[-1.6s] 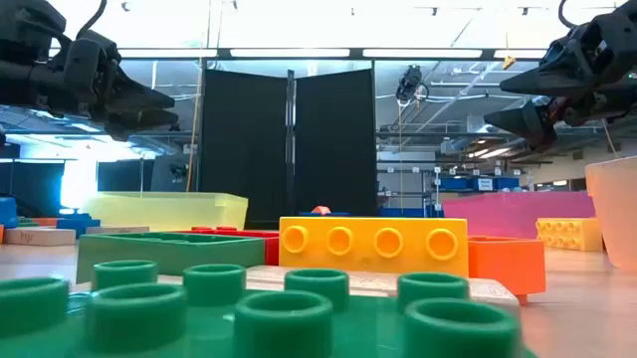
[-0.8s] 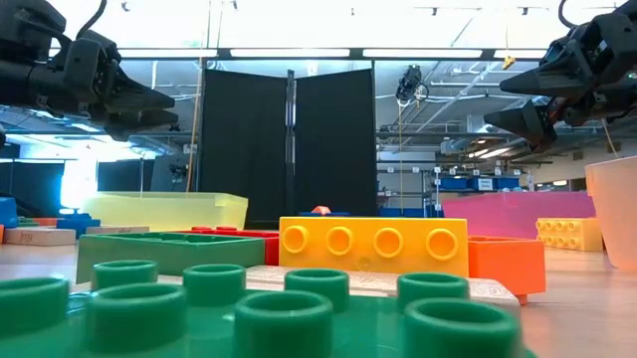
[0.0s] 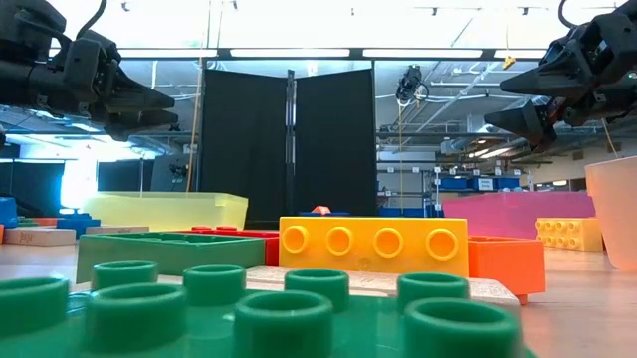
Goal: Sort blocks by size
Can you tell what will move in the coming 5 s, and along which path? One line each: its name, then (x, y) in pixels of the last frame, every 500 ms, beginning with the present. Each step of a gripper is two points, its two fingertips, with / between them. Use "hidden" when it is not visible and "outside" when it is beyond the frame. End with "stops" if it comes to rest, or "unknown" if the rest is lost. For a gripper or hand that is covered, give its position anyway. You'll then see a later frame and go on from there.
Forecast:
robot's left gripper: (178, 119)/(174, 105) (178, 119)/(174, 105) (178, 119)/(174, 105) (178, 119)/(174, 105) (180, 100)/(176, 83) (177, 64)/(171, 38) (165, 122)/(159, 102) (191, 158)/(178, 144) (241, 165)/(227, 158) (274, 198)/(258, 195) (286, 237)/(265, 241)

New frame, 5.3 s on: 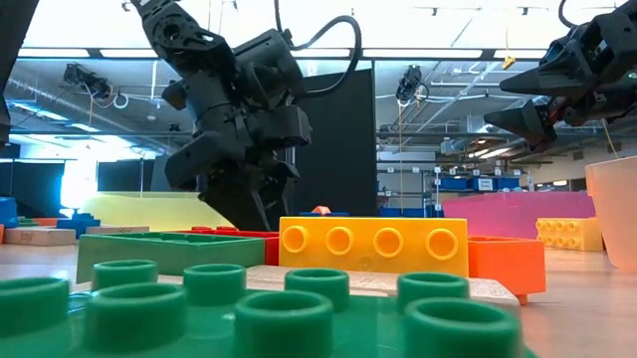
wooden block: hidden hidden (270, 140) (220, 143) (194, 174) hidden hidden hidden hidden hidden hidden
robot's left gripper: (287, 249)/(266, 254) (283, 241)/(276, 243) (261, 154)/(261, 147) (204, 141)/(208, 139) (184, 174)/(190, 172) (178, 211)/(185, 211) (182, 215)/(192, 214) (197, 167)/(208, 164) (227, 141)/(237, 135) (265, 116)/(274, 103) (270, 111)/(275, 99)
robot's right gripper: (498, 91)/(483, 121) (497, 91)/(483, 121) (497, 91)/(483, 121) (497, 90)/(483, 120) (497, 89)/(483, 119) (497, 89)/(483, 119) (497, 89)/(483, 119) (497, 89)/(483, 119) (497, 89)/(483, 119) (494, 90)/(482, 119) (477, 41)/(476, 67)

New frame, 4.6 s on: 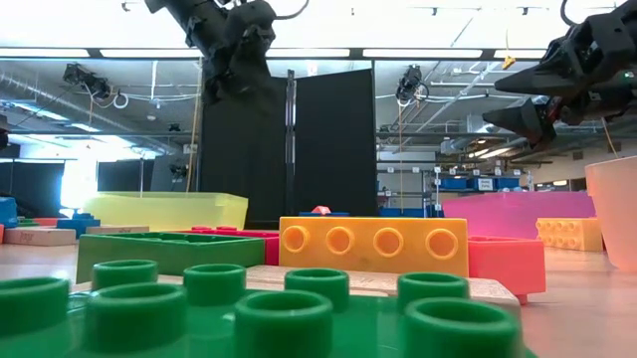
yellow eight-stud brick: (569, 234) (569, 234) (569, 234) (569, 234) (569, 234) (564, 234) (558, 234) (557, 219) (575, 144) (593, 69) hidden
robot's left gripper: (268, 114)/(278, 101) (268, 116)/(271, 104) (250, 142)/(251, 131) (224, 118)/(220, 103) (223, 120)/(220, 105) (223, 120)/(220, 105) (223, 120)/(220, 105) (222, 121)/(219, 107) (225, 118)/(223, 103) (228, 119)/(228, 106) (233, 115)/(233, 103)
robot's right gripper: (493, 91)/(481, 120) (471, 40)/(475, 63) (500, 88)/(521, 95) (560, 131)/(592, 135) (549, 198)/(595, 201) (535, 233)/(577, 234) (520, 229)/(562, 234) (541, 247)/(574, 249) (514, 205)/(533, 208) (590, 80)/(617, 85) outside

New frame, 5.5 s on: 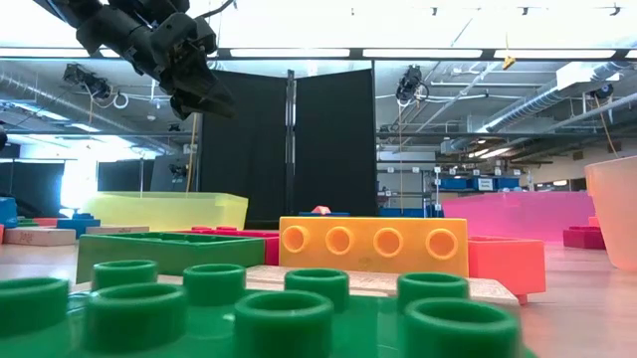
robot's left gripper: (233, 115)/(233, 103) (232, 116)/(234, 102) (228, 98)/(226, 81) (221, 94)/(218, 78) (227, 115)/(227, 100) (267, 126)/(272, 113) (245, 91)/(249, 78) (214, 118)/(219, 104) stops
robot's right gripper: outside outside outside (557, 78)/(582, 89) (505, 123)/(527, 128) (486, 139)/(504, 143) (362, 112)/(377, 126) (323, 132)/(340, 140) (330, 194)/(346, 194) (329, 215)/(344, 215) (333, 218)/(341, 218)

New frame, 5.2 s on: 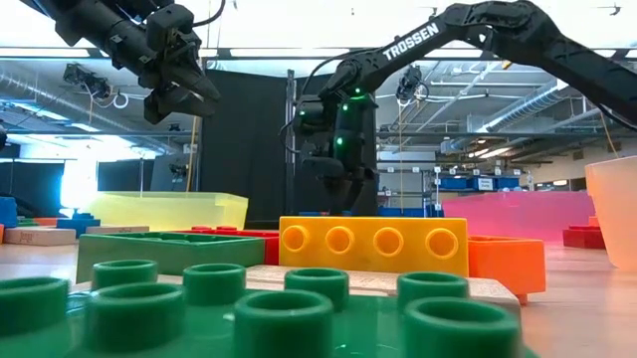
small blue brick: (341, 218) (412, 180) (483, 142) (513, 185) hidden hidden hidden hidden hidden hidden hidden
robot's left gripper: (214, 116)/(219, 100) (214, 116)/(219, 100) (214, 116)/(219, 100) (222, 107)/(227, 92) (210, 104)/(217, 92) (185, 120)/(180, 110) (98, 157)/(68, 153) (16, 141)/outside outside outside outside
robot's right gripper: (337, 215)/(345, 214) (373, 130)/(382, 130) (476, 147)/(490, 147) (502, 207)/(522, 207) (496, 195)/(521, 197) (483, 164)/(509, 173) (490, 154)/(518, 168) (478, 110)/(505, 131) (463, 101)/(488, 126) (462, 64)/(482, 98) (470, 57)/(488, 93)

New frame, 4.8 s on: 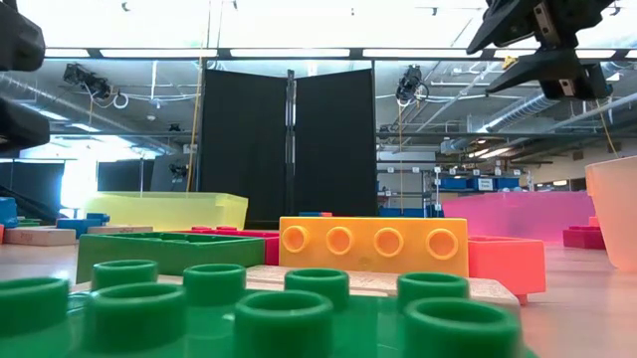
wooden block: hidden hidden hidden hidden (158, 126) (193, 147) (207, 174) hidden hidden hidden hidden
robot's left gripper: outside outside outside outside (155, 128)/(155, 120) (222, 159)/(225, 159) (212, 173)/(216, 172) (201, 178)/(207, 179) (210, 177)/(216, 177) (245, 171)/(250, 170) (283, 154)/(290, 149)
robot's right gripper: (469, 58)/(487, 93) (470, 57)/(488, 93) (470, 57)/(487, 93) (490, 50)/(500, 89) (518, 38)/(517, 83) (507, 45)/(509, 87) (442, 84)/(458, 113) (426, 99)/(444, 123) (423, 103)/(441, 125) (424, 103)/(440, 125) (428, 100)/(441, 123)

